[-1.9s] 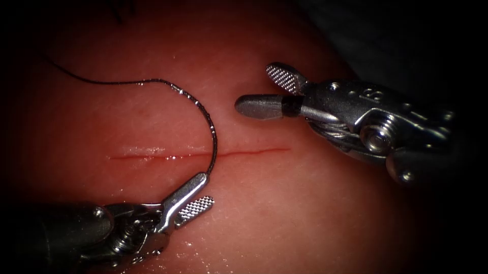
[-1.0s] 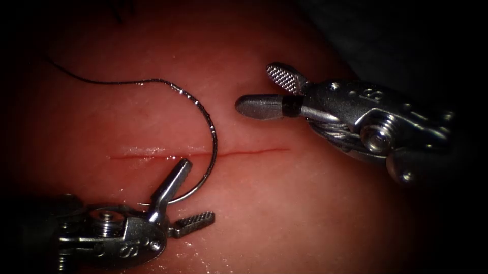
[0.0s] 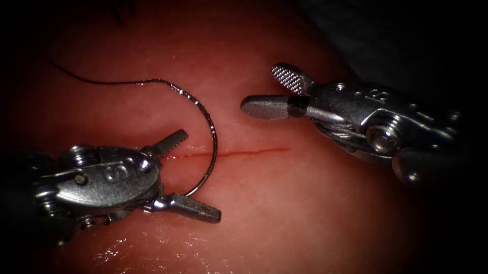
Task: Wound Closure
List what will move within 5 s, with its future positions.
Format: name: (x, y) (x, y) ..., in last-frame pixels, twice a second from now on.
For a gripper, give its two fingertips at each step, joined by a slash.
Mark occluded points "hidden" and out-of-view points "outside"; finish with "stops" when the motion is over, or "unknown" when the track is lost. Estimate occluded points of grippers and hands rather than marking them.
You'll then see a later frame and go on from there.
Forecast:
curved suture needle: (204, 149) (204, 150) (204, 150) (205, 144) (208, 109) (216, 91) (230, 96) (240, 97) (246, 95) (250, 97) (251, 96)
black suture thread: (104, 80) (104, 80) (104, 79) (106, 73) (117, 41) (133, 18) (155, 8) (168, 2) hidden (206, 1) (206, 1)
left gripper: (185, 133)/(220, 217) (185, 149)/(213, 224) (185, 165)/(206, 232) (188, 172)/(201, 216) (189, 149)/(197, 176) (193, 138)/(199, 155) (202, 143)/(208, 161) (209, 145)/(215, 165) (213, 146)/(219, 167) stops
right gripper: (273, 67)/(241, 105) (274, 67)/(242, 105) (274, 67)/(242, 106) (274, 64)/(242, 102) (273, 52)/(239, 83) (272, 44)/(235, 73) (270, 45)/(229, 73) (269, 50)/(224, 79) (267, 58)/(223, 87) (261, 59)/(220, 87) (255, 61)/(237, 69)

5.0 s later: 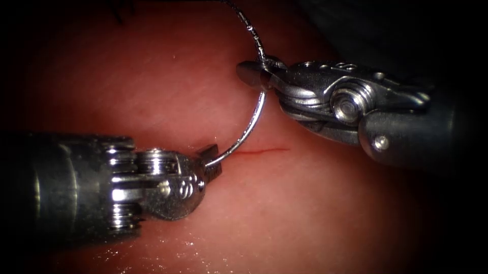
curved suture needle: (251, 96) (259, 107) (270, 100) (277, 104) (277, 111) (273, 115) (261, 117) (237, 115) (209, 109) (178, 98) (147, 88)
black suture thread: (206, 1) (172, 9) hidden (181, 12) (171, 25) (165, 35) (152, 49) (116, 80) (84, 105) (66, 113) (47, 120)
left gripper: (216, 148)/(221, 169) (196, 88)/(223, 198) (198, 116)/(231, 249) (189, 116)/(218, 247) (173, 113)/(190, 227) (169, 123)/(182, 203) (156, 140)/(167, 193) (154, 166)/(160, 193) (155, 184)/(156, 194) (152, 188)/(154, 197) (150, 191)/(151, 200)
right gripper: (255, 61)/(237, 69) (260, 61)/(246, 69) (270, 49)/(258, 56) (269, 43)/(258, 51) (257, 40)/(248, 53) (248, 41)/(242, 56) (234, 41)/(229, 58) (199, 44)/(197, 63) (163, 46)/(162, 65) (132, 41)/(130, 60) (101, 37)/(97, 56)

